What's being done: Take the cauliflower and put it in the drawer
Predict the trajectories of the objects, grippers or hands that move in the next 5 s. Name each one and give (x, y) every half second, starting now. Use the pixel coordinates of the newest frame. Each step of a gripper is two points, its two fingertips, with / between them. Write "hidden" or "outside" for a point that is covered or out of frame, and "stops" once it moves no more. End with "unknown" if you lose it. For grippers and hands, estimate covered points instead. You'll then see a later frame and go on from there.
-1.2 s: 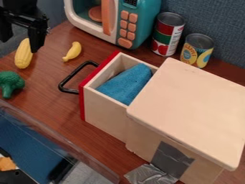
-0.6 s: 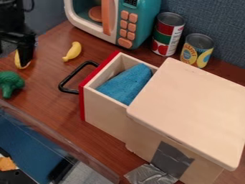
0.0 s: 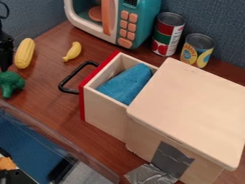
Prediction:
green toy broccoli: (10, 83) (10, 83) (8, 83) (2, 81) (1, 76) (9, 60) (21, 38) (73, 60) (116, 74) (129, 79) (130, 83)
black robot gripper: (0, 61)/(4, 71) (0, 65)/(6, 75) (0, 66)/(8, 76) (0, 75)/(6, 83) (0, 73)/(5, 80) (1, 58)/(15, 63) (4, 38)/(33, 38) (56, 60)/(84, 63) (99, 74)/(125, 79) (106, 69)/(134, 72) (75, 59)/(105, 66)

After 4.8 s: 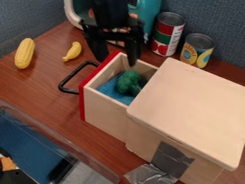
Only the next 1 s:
black robot gripper: (101, 61)/(132, 66) (36, 55)/(65, 66) (0, 54)/(24, 64)

